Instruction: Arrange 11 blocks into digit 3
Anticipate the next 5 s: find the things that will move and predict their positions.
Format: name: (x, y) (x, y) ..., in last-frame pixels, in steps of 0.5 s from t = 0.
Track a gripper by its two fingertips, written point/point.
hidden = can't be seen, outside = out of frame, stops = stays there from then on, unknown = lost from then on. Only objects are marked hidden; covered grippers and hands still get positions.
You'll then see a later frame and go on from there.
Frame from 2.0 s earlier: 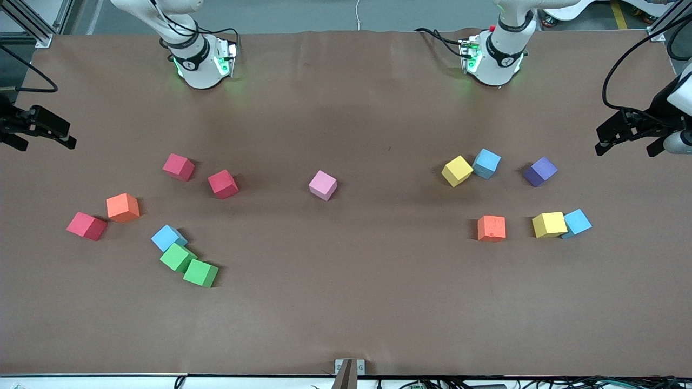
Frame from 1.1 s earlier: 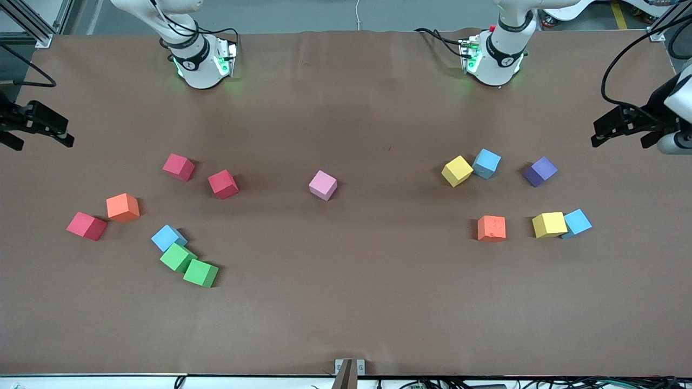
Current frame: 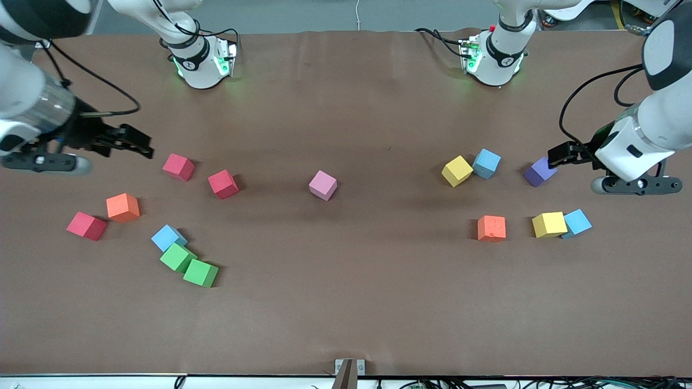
pink block: (323, 185) (323, 185) (323, 185) (323, 185) (323, 185) (322, 186) (321, 187) (321, 188) (313, 190) (296, 192) (277, 194)
orange block: (491, 228) (491, 228) (491, 228) (491, 228) (491, 228) (491, 228) (485, 231) (448, 222) (417, 207) (397, 192) (377, 177)
robot's left gripper: (551, 165)/(591, 166) (529, 194)/(566, 194) (503, 229)/(535, 229) (480, 236)/(509, 236) (478, 233)/(505, 233) (481, 233)/(501, 234) (481, 237)/(498, 235) (445, 231)/(460, 223) (415, 216)/(428, 205) (391, 197)/(401, 184) (369, 182)/(375, 167)
robot's right gripper: (109, 153)/(148, 154) (183, 159)/(217, 167) (235, 158)/(265, 168) (286, 159)/(312, 171) (308, 164)/(331, 176) (313, 172)/(336, 185) (312, 174)/(334, 188) (317, 180)/(331, 189) (310, 182)/(322, 192) (277, 178)/(285, 193) (259, 185)/(263, 202)

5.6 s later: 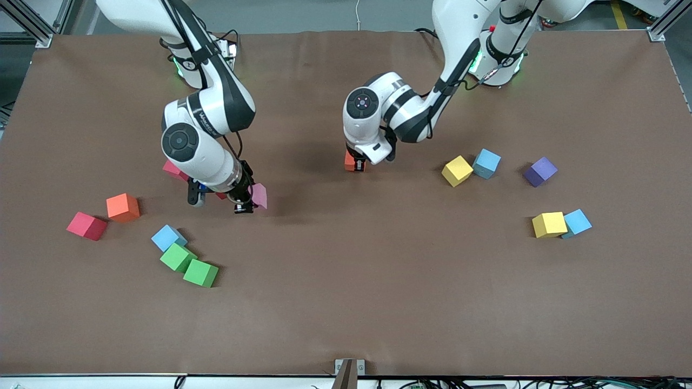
pink block: (255, 196) (254, 196) (253, 197) (252, 197) (255, 194) (258, 191) (264, 186) (278, 173) (293, 161) (306, 150) (311, 142)
orange block: (355, 160) (349, 152) (344, 143) (339, 136) stops
robot's left gripper: (359, 167)/(359, 152) (346, 155)/(344, 140) (344, 143)/(343, 129) (343, 143)/(343, 129) (342, 143)/(341, 124) (340, 141)/(339, 118) (354, 157)/(354, 133) (384, 184)/(389, 158) (418, 188)/(428, 163) (445, 192)/(459, 168) (450, 185)/(465, 162)
robot's right gripper: (254, 188)/(254, 206) (253, 189)/(253, 206) (253, 189)/(252, 206) (251, 189)/(250, 207) (252, 188)/(250, 206) (257, 185)/(255, 202) (263, 178)/(261, 196) (277, 166)/(275, 183) (296, 154)/(294, 170) (308, 141)/(306, 156) (313, 133)/(311, 148)

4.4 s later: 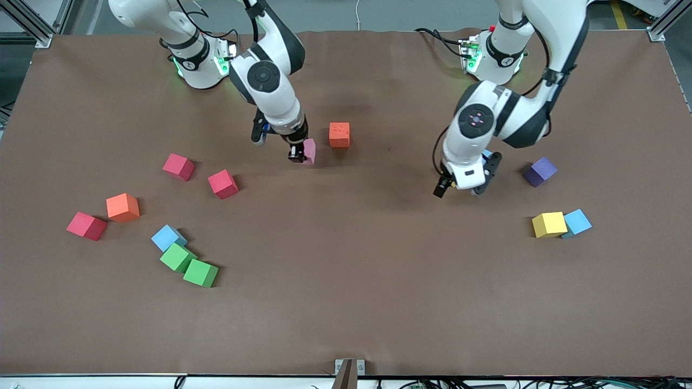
pink block: (305, 151) (310, 144) (315, 136) (318, 132) stops
yellow block: hidden hidden (457, 171) (457, 171) (456, 171) (455, 172) (456, 172) (454, 172) (448, 173) (427, 166) (403, 160)
robot's left gripper: (440, 192)/(454, 168) (451, 186)/(466, 163) (448, 183)/(463, 161) (453, 182)/(469, 162) (453, 185)/(469, 166) (452, 182)/(468, 163) (451, 180)/(468, 164) (454, 180)/(464, 169) (449, 181)/(457, 169) (430, 175)/(434, 162) (405, 168)/(407, 154)
robot's right gripper: (306, 143)/(304, 158) (311, 134)/(309, 149) (319, 127)/(317, 142) (319, 124)/(318, 138) (322, 125)/(320, 139) (322, 126)/(320, 140) (322, 127)/(320, 141) (323, 125)/(322, 139) (323, 125)/(322, 139) (323, 124)/(322, 141) (323, 120)/(321, 143)

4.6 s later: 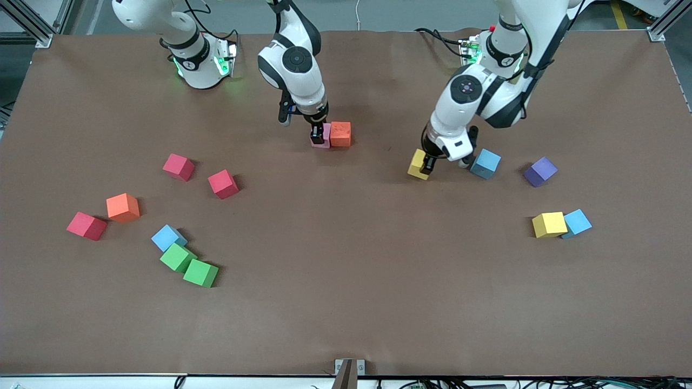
yellow block: (421, 164) (397, 158) (376, 150) (369, 142) (369, 140) (365, 139) (362, 136) stops
robot's left gripper: (422, 172)/(426, 158) (400, 169)/(400, 154) (377, 153)/(377, 139) (373, 149)/(373, 135) (372, 148)/(372, 134) (367, 145)/(368, 131) (364, 143)/(365, 130) stops
robot's right gripper: (323, 123)/(322, 141) (323, 120)/(321, 143) (322, 111)/(319, 136) (284, 132)/(286, 158) (227, 164)/(239, 187) (206, 173)/(220, 196) (206, 179)/(217, 201) (210, 173)/(220, 195) (217, 168)/(227, 190) (221, 171)/(231, 192) (223, 174)/(231, 192)

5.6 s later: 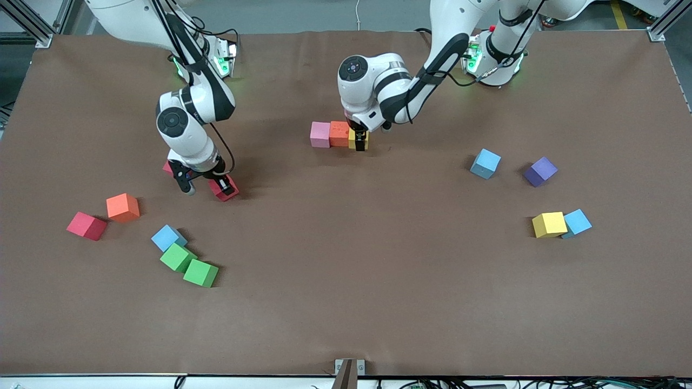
red block: (224, 187) (231, 195) (272, 183) (300, 182) (312, 174) (315, 168) (318, 162) (318, 157) stops
robot's left gripper: (361, 148)/(362, 125) (363, 149)/(364, 125) (395, 179)/(393, 153) (432, 206)/(433, 179) (478, 241)/(481, 211) (511, 243)/(522, 215) (546, 226)/(569, 205) (553, 224)/(580, 205) (557, 217)/(588, 203) (553, 229)/(583, 218) (552, 239)/(581, 232)
robot's right gripper: (224, 179)/(231, 191) (231, 187)/(240, 199) (269, 175)/(283, 183) (293, 176)/(309, 180) (303, 170)/(319, 173) (310, 163)/(326, 164) (311, 157)/(326, 158) (311, 153)/(327, 154) (310, 151)/(325, 152) (307, 150)/(329, 152) (304, 147)/(331, 149)

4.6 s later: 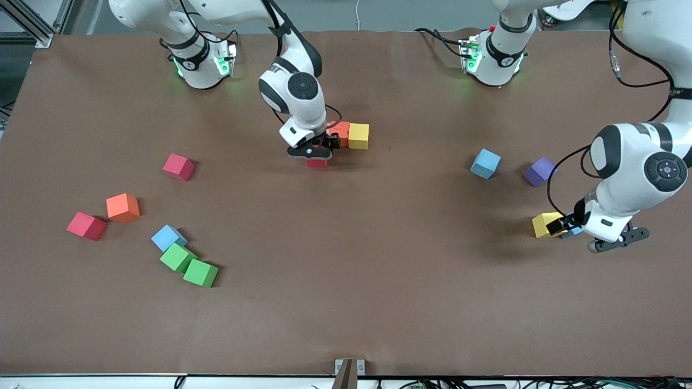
green block: (201, 273) (201, 273) (201, 273) (201, 273) (201, 273) (201, 273) (201, 273) (200, 273) (209, 267) (236, 251) (262, 235)
light blue block: (575, 224) (575, 224) (575, 224) (575, 224) (576, 222) (576, 221) (576, 219) hidden hidden hidden (567, 211)
robot's left gripper: (553, 233)/(582, 223) (550, 240)/(579, 233) (548, 244)/(577, 239) (547, 243)/(575, 238) (544, 241)/(572, 236) (545, 235)/(573, 230) (546, 232)/(575, 227) (541, 239)/(568, 235) (543, 237)/(571, 234) (543, 233)/(571, 228) (541, 228)/(569, 223)
robot's right gripper: (305, 150)/(331, 151) (299, 148)/(327, 151) (238, 187)/(265, 198) (191, 237)/(216, 251) (170, 264)/(195, 278) (178, 270)/(204, 282) (182, 269)/(209, 280) (185, 268)/(211, 278) (190, 271)/(207, 277) (199, 264)/(216, 269) (253, 234)/(271, 236)

